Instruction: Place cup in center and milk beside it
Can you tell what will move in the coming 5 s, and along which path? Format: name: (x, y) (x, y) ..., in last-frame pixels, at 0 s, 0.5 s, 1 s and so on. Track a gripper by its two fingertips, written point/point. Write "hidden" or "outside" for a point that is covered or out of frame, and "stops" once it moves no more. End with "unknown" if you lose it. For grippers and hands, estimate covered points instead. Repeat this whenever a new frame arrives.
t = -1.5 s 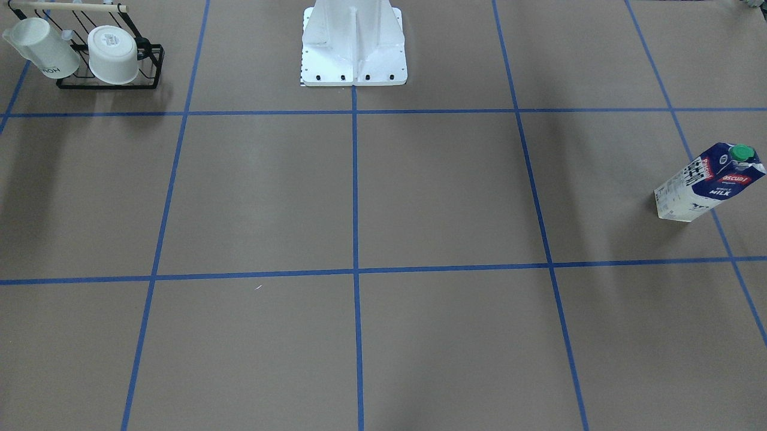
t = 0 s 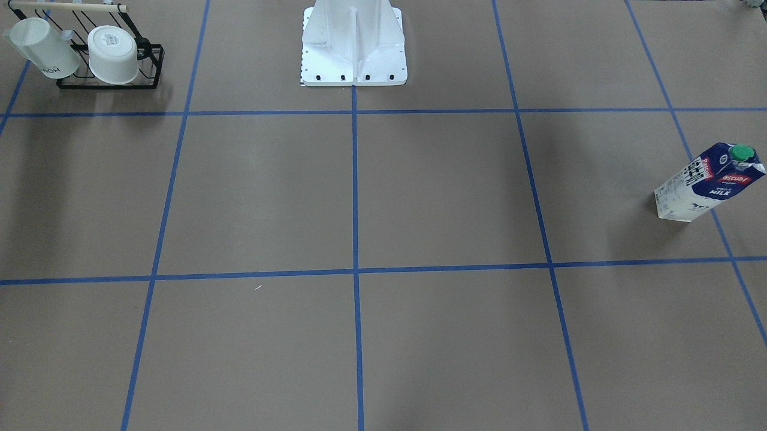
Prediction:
robot's right gripper: outside outside outside outside outside outside outside outside (191, 210)/(188, 211) (322, 189)/(320, 189) (364, 178)/(362, 177)

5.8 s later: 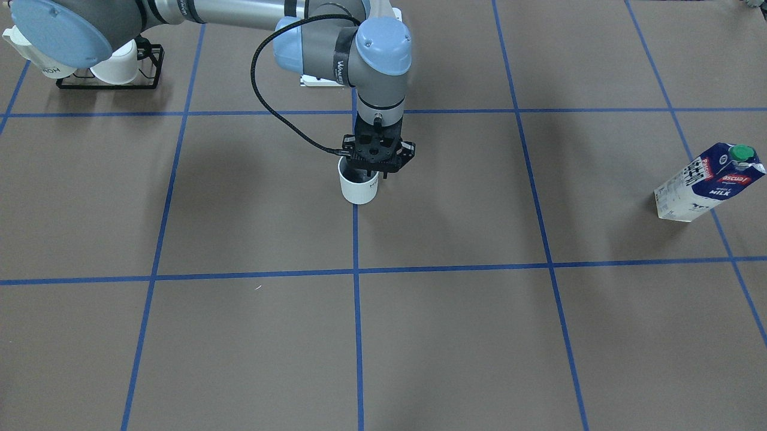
robot's left gripper: outside outside outside outside outside outside/(764, 173) outside/(733, 170) (765, 172)/(721, 161) (753, 172)/(710, 161) (750, 174)/(707, 162) (737, 176)/(709, 168)
robot's right gripper: (385, 174)/(369, 172) (392, 164)/(342, 160) (244, 206)/(183, 209) outside outside outside stops

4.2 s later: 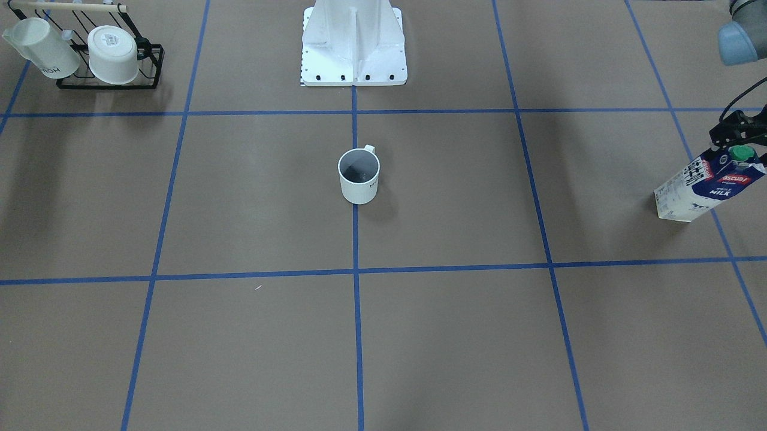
blue and white milk carton: (707, 182) (707, 183) (706, 184) (671, 183) (625, 182) (579, 181) (495, 169) (443, 161) (407, 157) stops
robot's left gripper: (752, 173)/(709, 161) (748, 174)/(706, 163) (736, 176)/(710, 170) (735, 177)/(711, 171) (720, 177)/(697, 171) (622, 173)/(600, 169) (495, 151)/(472, 150) (425, 141)/(402, 142) (420, 145)/(396, 146) (431, 139)/(387, 140) (459, 141)/(409, 140)

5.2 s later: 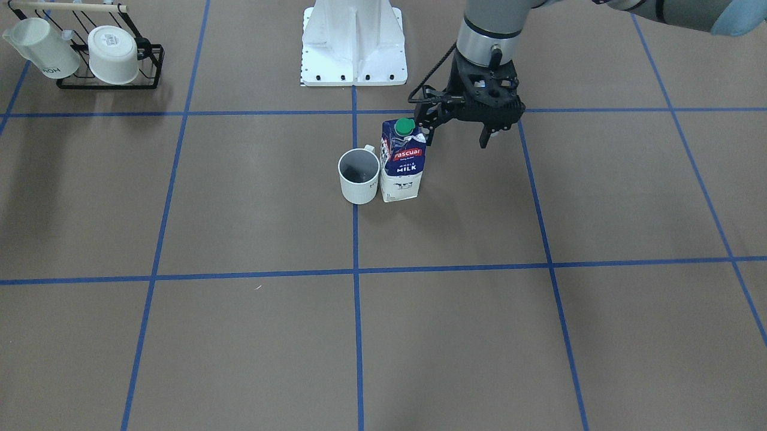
robot's left gripper: (482, 147)/(432, 144) (645, 179)/(589, 168) outside/(757, 176) outside outside outside stops

